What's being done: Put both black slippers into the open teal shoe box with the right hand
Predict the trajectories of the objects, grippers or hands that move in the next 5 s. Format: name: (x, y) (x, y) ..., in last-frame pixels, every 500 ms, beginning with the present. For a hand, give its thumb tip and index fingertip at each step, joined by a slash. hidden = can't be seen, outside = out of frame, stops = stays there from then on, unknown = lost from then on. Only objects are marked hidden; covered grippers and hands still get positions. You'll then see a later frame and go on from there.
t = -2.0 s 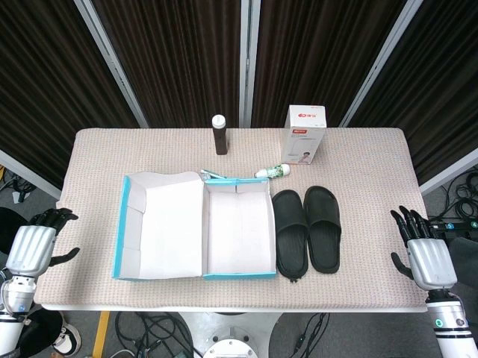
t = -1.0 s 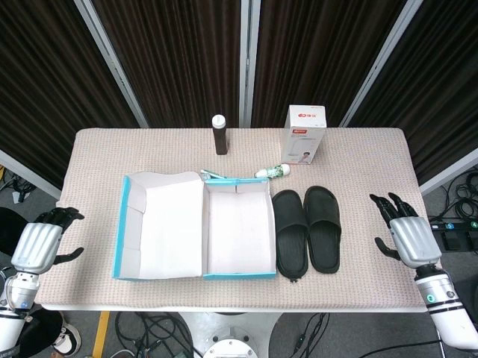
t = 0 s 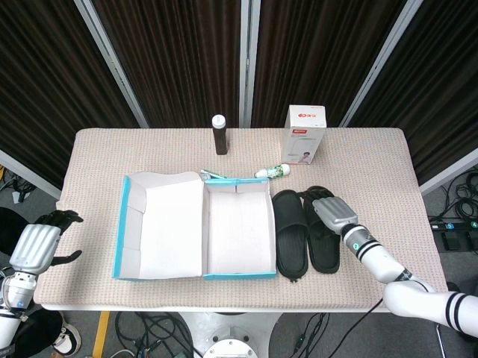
black slipper: (290, 234) (290, 234) (290, 234) (290, 234) (290, 234) (290, 233) (290, 228) (293, 219) (292, 206) (278, 197) (249, 209)
right robot hand: (314, 230)/(297, 194) (302, 227)/(290, 195) (299, 225)/(286, 194) (296, 223)/(284, 191) (294, 222)/(285, 193) (294, 221)/(285, 192) (295, 217)/(288, 184) (300, 209)/(293, 173) (302, 199)/(293, 159) (293, 194)/(279, 151) (269, 205)/(253, 163)

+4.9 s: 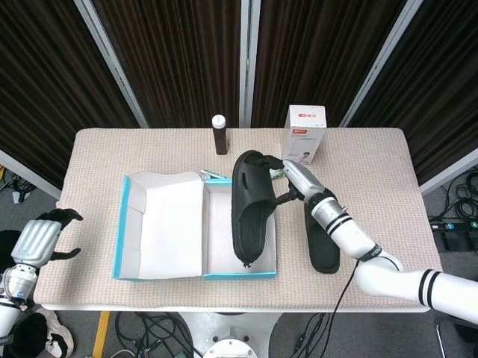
black slipper: (252, 207) (238, 220) (229, 224) (221, 223) (217, 225) (218, 227) (220, 230) stops
left robot hand: (80, 250)/(82, 219) (78, 244)/(79, 213) (77, 239)/(78, 209) (75, 239)/(76, 208) (75, 239)/(76, 208) (76, 239)/(78, 209) (77, 239)/(79, 210) (80, 239)/(81, 210) stops
right robot hand: (272, 203)/(256, 160) (257, 213)/(242, 175) (247, 217)/(231, 181) (240, 217)/(224, 181) (235, 219)/(220, 184) (235, 222)/(220, 189) (235, 227)/(223, 191) (236, 226)/(222, 186) (237, 227)/(221, 184) (232, 233)/(214, 190) (228, 230)/(213, 180)

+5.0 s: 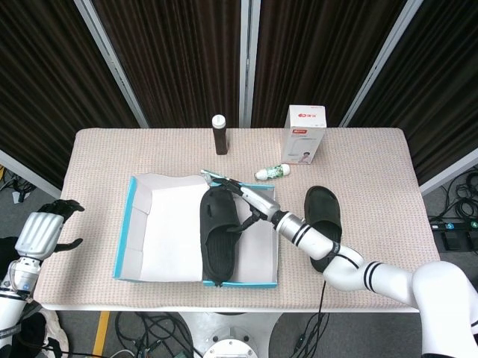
left robot hand: (81, 239)/(84, 210) (82, 239)/(84, 210) (83, 240)/(85, 210) (85, 240)/(87, 210) (87, 239)/(90, 210) (90, 242)/(93, 212) stops
right robot hand: (228, 230)/(213, 180) (215, 239)/(199, 189) (223, 240)/(205, 192) (226, 238)/(211, 190) (249, 222)/(233, 175) (310, 217)/(292, 171) (336, 227)/(328, 182) (327, 226)/(314, 186) stops

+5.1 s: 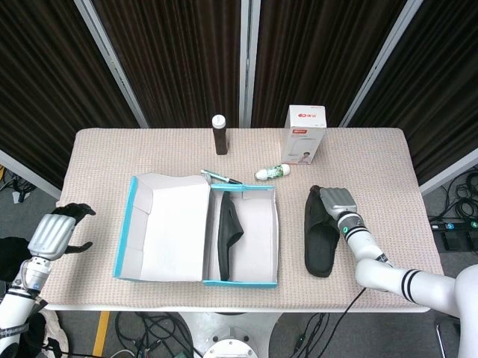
black slipper: (321, 232) (320, 219) (301, 205) (274, 212) (259, 226) (257, 232) (257, 232) (256, 232) (253, 229) (254, 231) (253, 234)
right robot hand: (325, 223)/(312, 189) (328, 210)/(317, 173) (310, 199)/(299, 159) (286, 205)/(272, 164) (273, 218)/(255, 179) (272, 223)/(253, 185) (271, 224)/(251, 187) (269, 224)/(248, 188) (268, 222)/(248, 185) (268, 224)/(249, 188) (267, 230)/(250, 188)

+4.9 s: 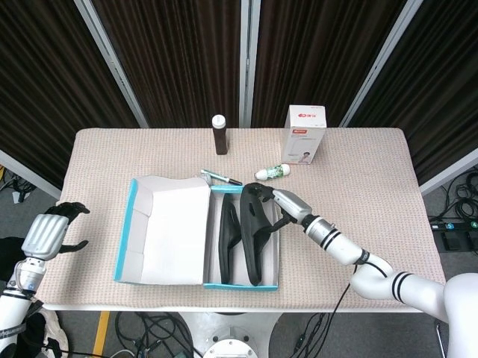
right robot hand: (267, 230)/(250, 189) (264, 230)/(248, 183) (248, 233)/(233, 181) (248, 237)/(231, 184) (253, 241)/(238, 191) (258, 243)/(245, 194) (258, 247)/(238, 196) (257, 257)/(234, 207) (256, 263)/(234, 217) (254, 265)/(231, 220) (257, 254)/(234, 206)

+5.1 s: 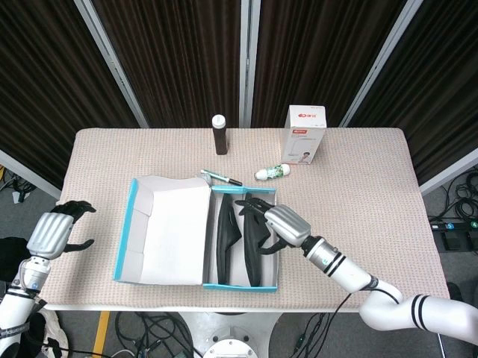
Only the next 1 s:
right robot hand: (258, 251)/(235, 202) (312, 219)/(297, 172) (374, 236)/(369, 188)

